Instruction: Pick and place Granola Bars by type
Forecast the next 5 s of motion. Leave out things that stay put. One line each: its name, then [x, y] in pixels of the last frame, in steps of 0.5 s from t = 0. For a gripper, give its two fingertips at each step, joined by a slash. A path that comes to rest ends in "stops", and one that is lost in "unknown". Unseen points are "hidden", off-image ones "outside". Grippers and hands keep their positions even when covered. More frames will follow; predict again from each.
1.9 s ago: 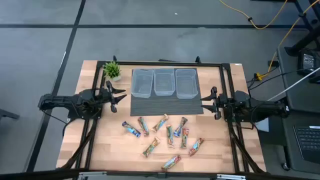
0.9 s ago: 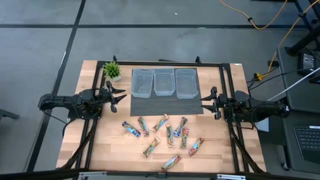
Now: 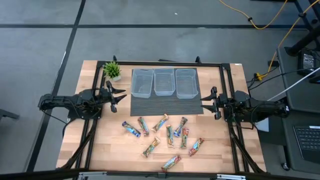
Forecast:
robot's left gripper: [126, 91]/[127, 95] [126, 91]/[127, 95] [126, 91]/[127, 95] [124, 86]/[124, 90] [117, 79]/[118, 82] [122, 79]/[122, 82] [131, 105]/[130, 111] [123, 121]/[123, 129] [127, 122]/[125, 130] [133, 124]/[131, 131] [133, 125]/[131, 130]
robot's right gripper: [201, 105]/[200, 100] [201, 105]/[200, 100] [202, 105]/[201, 99] [206, 101]/[205, 95] [211, 95]/[209, 90] [219, 87]/[218, 81] [220, 87]/[219, 81] [217, 89]/[216, 83] stops

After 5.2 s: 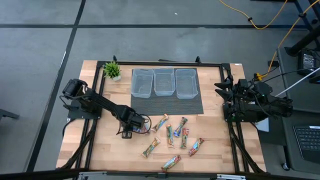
blue-wrapped granola bar: [134, 126] [140, 110] [141, 72] [143, 65] [144, 78] [143, 84] [143, 85] [143, 85] hidden [143, 85] [143, 85]
robot's left gripper: [131, 126]/[131, 128] [139, 112]/[139, 112] [141, 70]/[141, 71] [141, 61]/[141, 61] [142, 78]/[142, 79] [142, 81]/[144, 84] [154, 82]/[156, 86] [166, 76]/[166, 83] [176, 97]/[177, 104] [182, 112]/[184, 119] [178, 125]/[181, 131]
robot's right gripper: [215, 90]/[214, 84] [215, 90]/[214, 84] [215, 90]/[215, 84] [215, 90]/[215, 84] [215, 90]/[214, 84] [215, 90]/[214, 84] [215, 90]/[214, 84] [214, 90]/[214, 84] [214, 90]/[214, 85] [213, 94]/[212, 89] [212, 96]/[212, 90]

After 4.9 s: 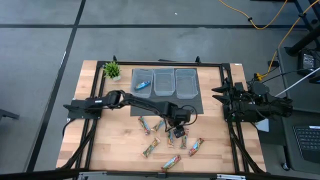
blue-wrapped granola bar: hidden hidden hidden hidden [190, 102] [178, 78] [154, 56] [131, 42] [139, 66] [142, 78] [142, 80]
robot's left gripper: [178, 124]/[181, 130] [180, 127]/[183, 133] [178, 124]/[180, 128] [179, 125]/[179, 126] [185, 113]/[186, 114] [173, 78]/[174, 80] [142, 61]/[143, 63] [122, 47]/[124, 48] [139, 72]/[140, 72] [138, 80]/[140, 81] [144, 80]/[148, 83]

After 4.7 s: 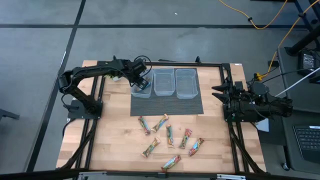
red-wrapped granola bar: [144, 125] [144, 125] [144, 125] [144, 125] [144, 125] [144, 125] [144, 125] [144, 125] [144, 115] [145, 90] [145, 64]
robot's left gripper: [139, 80]/[141, 82] [152, 84]/[156, 87] [159, 82]/[161, 88] [138, 82]/[140, 88] [135, 97]/[135, 104] [141, 107]/[139, 114] [145, 113]/[142, 122] [147, 120]/[142, 128] [145, 123]/[144, 126] [152, 100]/[152, 101] [146, 64]/[147, 64]

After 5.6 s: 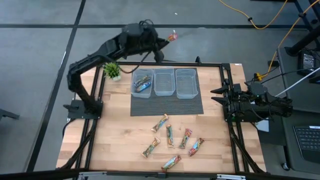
red-wrapped granola bar: [169, 40] [167, 54] [166, 69] [164, 84] stops
robot's left gripper: [168, 41]/[168, 41] [168, 67]/[168, 67] [166, 74]/[166, 74] [168, 71]/[170, 75] [163, 71]/[164, 77] [149, 84]/[147, 92] [151, 121]/[146, 129] [171, 132]/[170, 140] [172, 148]/[172, 155] [171, 156]/[171, 163] [172, 157]/[173, 165]

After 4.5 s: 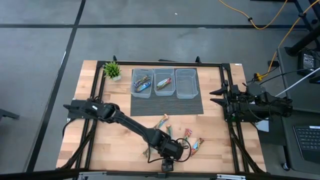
red-wrapped granola bar: hidden [171, 163] [171, 162] [170, 161] [171, 154] [173, 131] [157, 84] [159, 59] [162, 52] [165, 69] [163, 81]
robot's left gripper: [171, 156]/[171, 163] [172, 157]/[173, 165] [173, 156]/[175, 163] [172, 156]/[173, 160] [175, 151]/[176, 152] [180, 126]/[180, 128] [159, 79]/[160, 81] [162, 45]/[163, 46] [167, 46]/[168, 47] [169, 66]/[170, 67] [167, 68]/[168, 70]

